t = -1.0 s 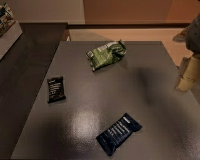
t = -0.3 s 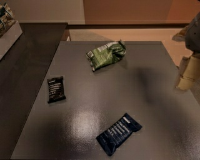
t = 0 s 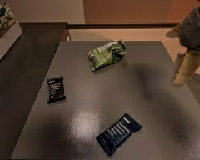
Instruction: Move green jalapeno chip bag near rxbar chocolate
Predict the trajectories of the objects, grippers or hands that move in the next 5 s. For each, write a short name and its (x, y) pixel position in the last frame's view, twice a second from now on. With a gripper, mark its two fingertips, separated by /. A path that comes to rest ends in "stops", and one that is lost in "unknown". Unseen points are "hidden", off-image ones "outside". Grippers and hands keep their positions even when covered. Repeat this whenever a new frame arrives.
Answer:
green jalapeno chip bag: (106, 55) (106, 55) (106, 55) (106, 55) (106, 55) (106, 55) (106, 55) (105, 53) (105, 51) (98, 55) (92, 59)
robot gripper: (174, 87)/(167, 36) (162, 74)/(151, 29) (147, 66)/(137, 26) (133, 62)/(124, 26) (123, 62)/(115, 28) (117, 63)/(110, 33) (113, 63)/(107, 40) (110, 58)/(108, 47) (109, 54)/(108, 49) (103, 58)/(102, 53) (97, 62)/(96, 56)

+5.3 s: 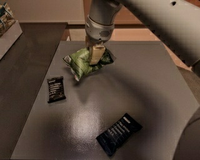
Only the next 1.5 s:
green jalapeno chip bag: (88, 62) (81, 67) (78, 71) (78, 72)
robot gripper: (93, 64)/(92, 59) (86, 70)/(85, 64) (83, 72)/(79, 63) (82, 72)/(75, 60)

